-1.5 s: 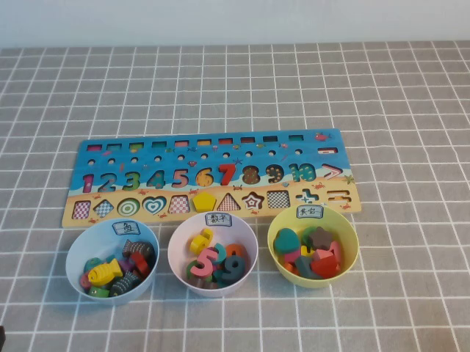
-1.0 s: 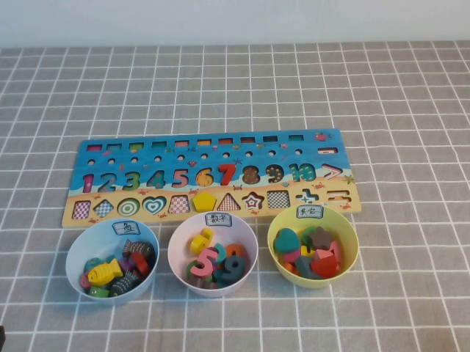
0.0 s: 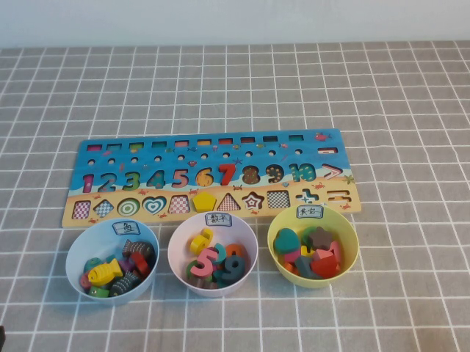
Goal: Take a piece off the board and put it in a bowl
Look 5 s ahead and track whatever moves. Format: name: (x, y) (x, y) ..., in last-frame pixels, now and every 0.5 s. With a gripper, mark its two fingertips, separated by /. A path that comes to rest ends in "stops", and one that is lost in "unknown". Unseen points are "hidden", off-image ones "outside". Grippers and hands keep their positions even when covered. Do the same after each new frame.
robot's right gripper: outside outside outside (449, 219)/(449, 219) (313, 168)/(313, 168) (261, 163)/(261, 162) (242, 177)/(241, 156) (228, 184)/(228, 159) (224, 177)/(224, 151) (228, 175)/(229, 150) (228, 177)/(228, 151)

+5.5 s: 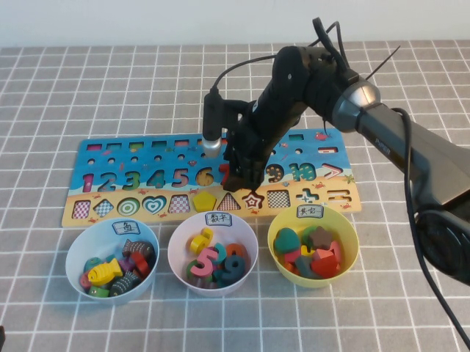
robot's right gripper: (229, 186)/(230, 161) (229, 188)/(229, 163) (229, 186)/(230, 165) (231, 183)/(233, 164) (230, 185)/(237, 161) (226, 185)/(236, 162) (223, 181)/(235, 158) stops

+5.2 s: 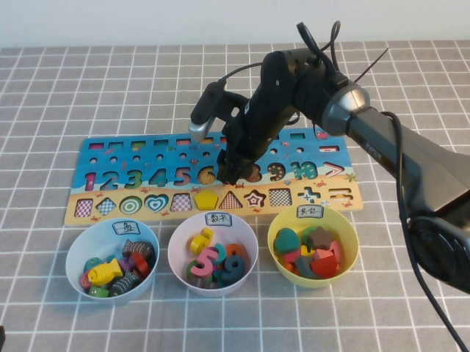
red number 7 piece: hidden hidden hidden hidden hidden hidden (222, 259) (219, 267) (214, 270) stops
pink number 5 piece: (204, 263) (204, 263) (204, 263) (204, 263) (204, 263) (204, 263) (204, 263) (198, 262) (189, 260) stops
robot's right gripper: (224, 178)/(233, 161) (226, 172)/(235, 155) (220, 135)/(236, 119) (238, 184)/(256, 163) (201, 261)/(224, 244) (211, 266)/(237, 256) (208, 258)/(235, 249) (206, 263)/(234, 253) (201, 256)/(231, 245) (264, 264)/(265, 264) (378, 337)/(378, 337)

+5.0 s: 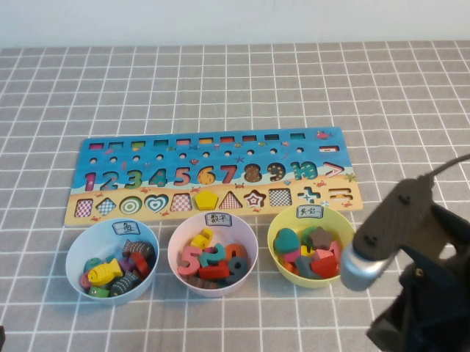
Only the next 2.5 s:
robot's right gripper: (378, 337)/(378, 337) (393, 304)/(393, 304) outside outside outside outside

